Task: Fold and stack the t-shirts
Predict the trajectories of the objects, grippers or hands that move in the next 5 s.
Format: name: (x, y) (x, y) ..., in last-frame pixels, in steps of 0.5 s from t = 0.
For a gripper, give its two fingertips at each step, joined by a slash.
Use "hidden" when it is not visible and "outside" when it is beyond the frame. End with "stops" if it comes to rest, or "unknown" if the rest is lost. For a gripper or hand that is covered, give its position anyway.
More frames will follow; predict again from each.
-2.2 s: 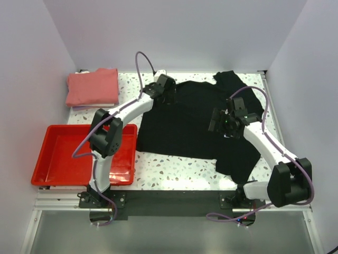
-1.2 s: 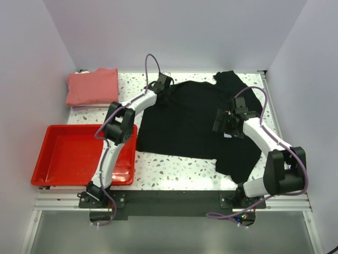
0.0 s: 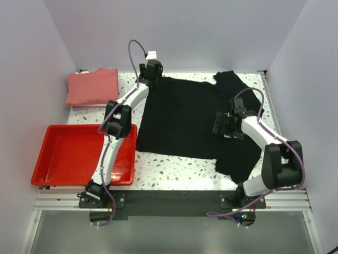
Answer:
robot's left gripper: (147, 75)/(158, 74) (145, 77)/(161, 75) (149, 94)/(165, 93) (152, 110)/(167, 109) (153, 112)/(169, 110) (153, 108)/(170, 106) (145, 147)/(161, 144) (147, 152)/(158, 148) (145, 154)/(156, 150) (149, 149)/(150, 148) (151, 148)/(151, 148)
robot's right gripper: (215, 134)/(232, 138) (216, 127)/(234, 132) (225, 108)/(241, 115) (229, 110)/(245, 116) (232, 105)/(248, 111) (234, 99)/(249, 105) (229, 112)/(245, 121) (228, 113)/(243, 122) (228, 113)/(243, 121) (228, 113)/(243, 121) (225, 137)/(240, 146)

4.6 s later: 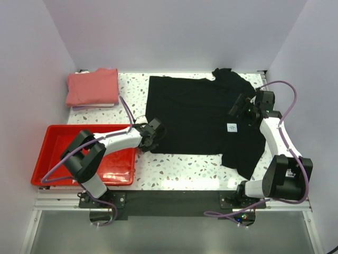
black t-shirt: (207, 117) (207, 117) (207, 117) (207, 117) (207, 117) (207, 118) (207, 119) (207, 118) (207, 112) (207, 110) (206, 109)
robot's left gripper: (150, 148)/(150, 148) (151, 148)/(151, 148) (150, 148)/(150, 148) (150, 148)/(150, 148) (150, 148)/(150, 148) (150, 148)/(150, 148) (150, 153)/(150, 153) (151, 148)/(151, 148) (152, 135)/(152, 135) (153, 127)/(153, 127) (151, 124)/(151, 124)
robot's right gripper: (228, 113)/(243, 121) (224, 140)/(239, 149) (227, 155)/(240, 168) (231, 158)/(242, 172) (237, 163)/(238, 165) (239, 160)/(240, 161) (240, 165)/(240, 165) (243, 155)/(244, 155) (242, 136)/(243, 137) (239, 121)/(240, 121) (237, 118)/(238, 118)

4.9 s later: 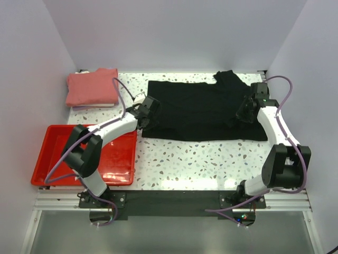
robot's left gripper: (152, 125)/(152, 125) (150, 124)/(150, 124) (143, 118)/(158, 111) (154, 117)/(171, 111) (156, 126)/(172, 122) (155, 124)/(171, 120) (158, 121)/(173, 117) (154, 117)/(169, 112) (145, 112)/(160, 107) (153, 108)/(169, 105) (162, 115)/(178, 113)
robot's right gripper: (238, 118)/(238, 118) (233, 117)/(234, 117) (225, 96)/(241, 103) (224, 114)/(240, 120) (217, 110)/(232, 116) (220, 88)/(235, 94) (210, 108)/(226, 112) (210, 119)/(226, 122) (211, 119)/(227, 122) (211, 114)/(228, 117) (209, 118)/(225, 121)

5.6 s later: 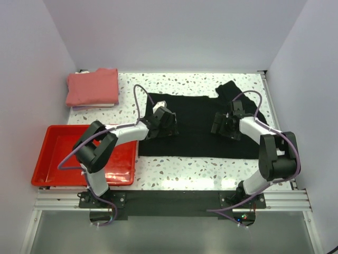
black t-shirt: (206, 124) (204, 132) stops
robot's left gripper: (161, 134)/(177, 132) (158, 143)/(175, 140) (150, 115)/(168, 110) (141, 103)/(153, 99) (141, 105)/(150, 102) (145, 104)/(149, 103) (147, 103)/(147, 103) (148, 104)/(148, 104) (148, 104)/(148, 104) stops
robot's right gripper: (212, 134)/(228, 139) (216, 141)/(233, 146) (221, 116)/(239, 121) (221, 120)/(239, 125) (220, 121)/(238, 125) (220, 121)/(238, 126) (219, 119)/(237, 124) (223, 86)/(238, 92) (222, 86)/(236, 90) (226, 89)/(230, 90) (231, 94)/(231, 94)

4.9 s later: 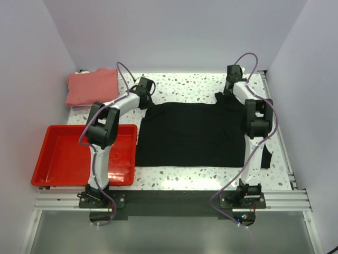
black t-shirt: (203, 133) (203, 134) (202, 136) (201, 139) (202, 143) stops
robot's left gripper: (149, 106)/(149, 106) (150, 109)/(150, 109) (147, 110)/(147, 110) (143, 107)/(143, 107) (142, 117)/(143, 117) (144, 125)/(144, 125) (141, 128)/(147, 128) (143, 122)/(161, 120) (154, 133)/(170, 133) (151, 134)/(168, 134) (150, 134)/(167, 135)
robot's right gripper: (230, 94)/(230, 94) (236, 98)/(236, 98) (245, 110)/(246, 110) (249, 120)/(250, 120) (252, 126)/(252, 126) (252, 131)/(252, 132) (250, 138)/(257, 141) (240, 133)/(259, 141) (226, 137)/(243, 145) (227, 152)/(243, 161) (225, 135)/(241, 143)

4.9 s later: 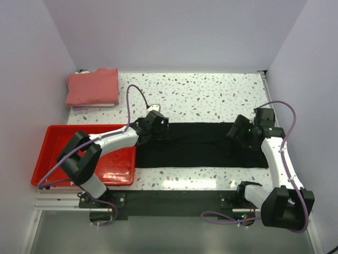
black t-shirt: (202, 144) (202, 144) (202, 146) (203, 147) (203, 140) (193, 128) (188, 123) stops
robot's left gripper: (150, 134)/(167, 135) (149, 135)/(166, 135) (148, 137)/(165, 137) (148, 137)/(165, 138) (151, 139)/(167, 139) (167, 158)/(184, 160) (181, 162)/(197, 165) (182, 159)/(198, 165) (150, 152)/(168, 153) stops
robot's right gripper: (227, 136)/(243, 145) (219, 135)/(234, 143) (222, 147)/(237, 156) (226, 141)/(242, 151) (222, 124)/(236, 134) (193, 90)/(205, 95) (173, 84)/(184, 88) (177, 81)/(190, 84) (189, 96)/(200, 98) (192, 97)/(199, 98) (195, 100)/(200, 101)

